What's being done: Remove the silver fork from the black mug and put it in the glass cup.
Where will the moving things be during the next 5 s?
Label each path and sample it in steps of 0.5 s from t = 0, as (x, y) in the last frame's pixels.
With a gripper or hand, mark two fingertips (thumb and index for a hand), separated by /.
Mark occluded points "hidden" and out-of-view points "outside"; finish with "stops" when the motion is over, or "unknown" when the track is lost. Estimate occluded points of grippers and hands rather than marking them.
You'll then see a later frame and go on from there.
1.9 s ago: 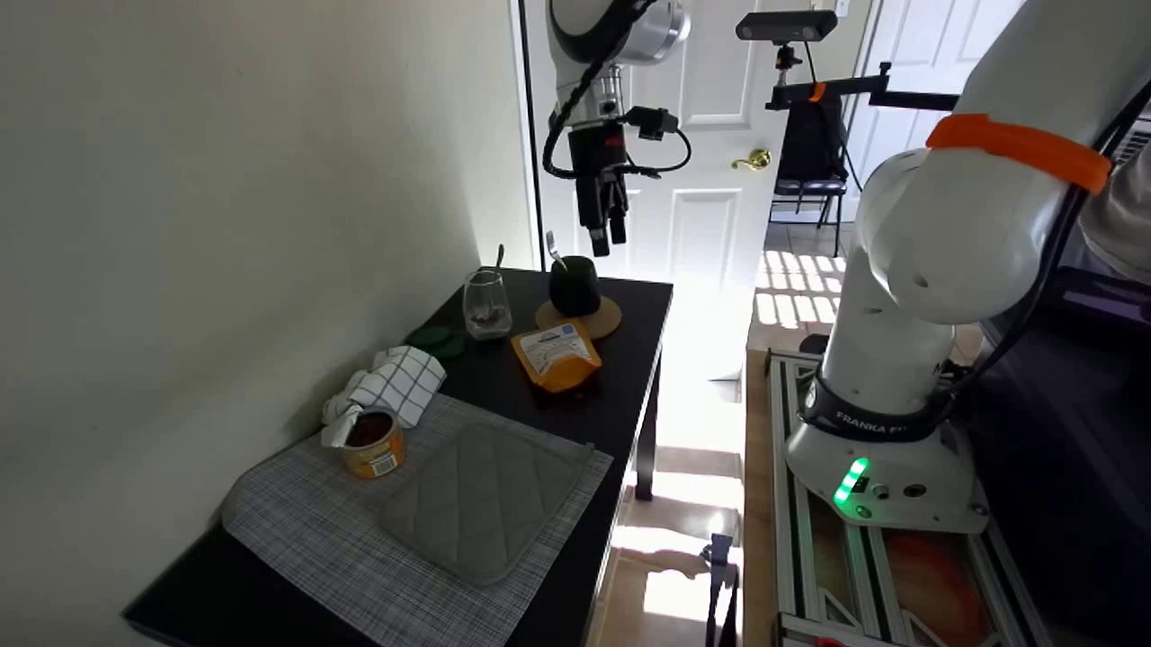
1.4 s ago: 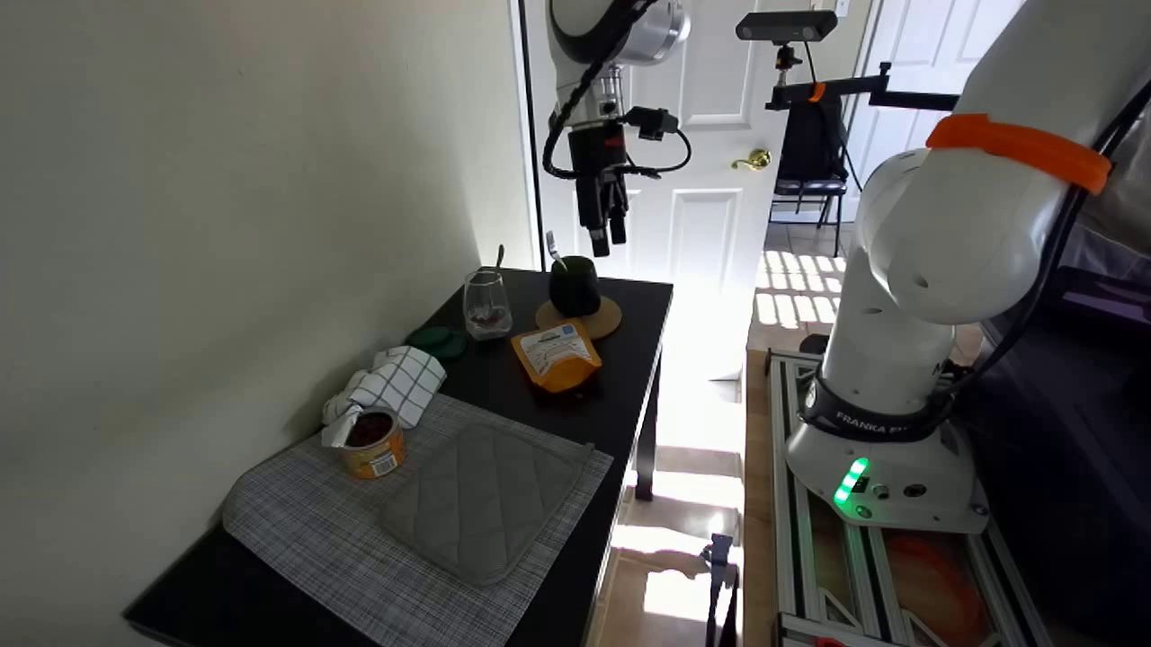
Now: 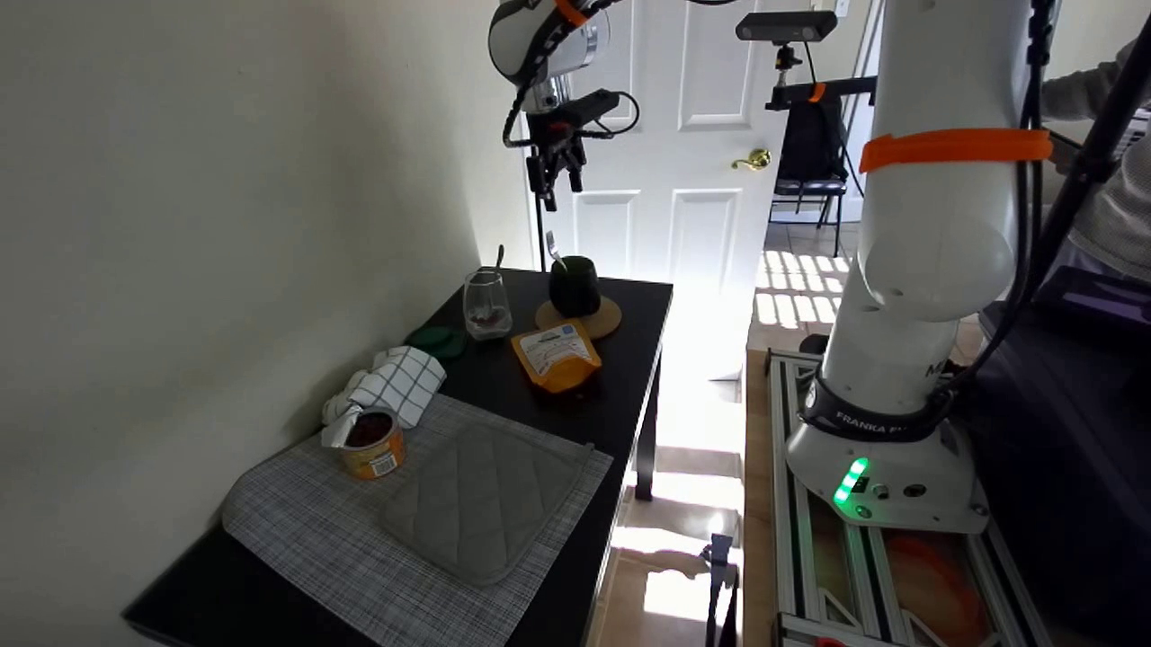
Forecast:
silver fork: (565, 268) (565, 268) (565, 268) (565, 268) (565, 268) (565, 268) (565, 268) (569, 267) (571, 258) (547, 228) (504, 210)
human hand: outside outside outside outside (1028, 68)/(1015, 80) (1025, 76)/(1009, 89) (1022, 83)/(1006, 96) (1030, 55)/(1014, 69) (1052, 4)/(1038, 20) outside outside
gripper: (576, 192)/(554, 210) (572, 190)/(552, 208) (580, 205)/(580, 220) (569, 207)/(583, 218) (564, 212)/(582, 220) (542, 224)/(570, 233) (539, 233)/(562, 240) (554, 240)/(558, 241) (565, 224)/(566, 224) (560, 187)/(561, 187) (510, 168)/(511, 169)

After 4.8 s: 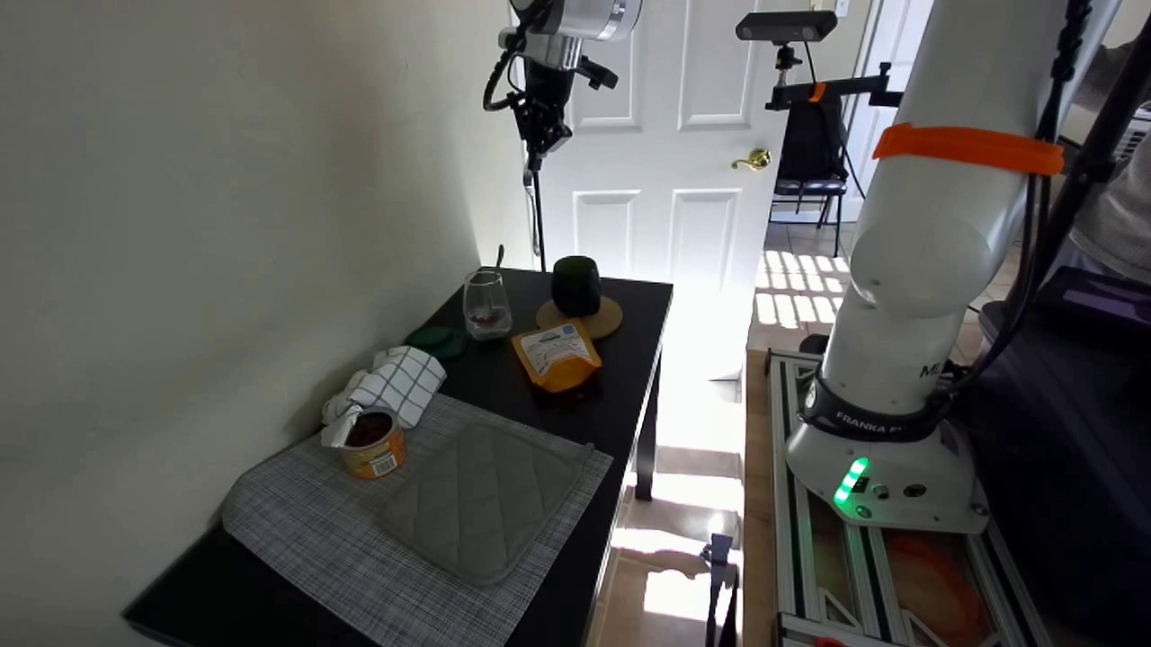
silver fork: (532, 210) (472, 216) (468, 239) (475, 242) (457, 228) (478, 212) (500, 224) (495, 245) (483, 272) (477, 286) (485, 291)
gripper: (533, 169)/(535, 170) (480, 174)/(481, 175) (483, 204)/(483, 205) (487, 208)/(487, 209) (470, 194)/(471, 195) (491, 171)/(491, 173) (509, 184)/(510, 185) (503, 210)/(504, 211) (487, 237)/(488, 238) (479, 247)/(480, 248) (486, 240)/(494, 252)

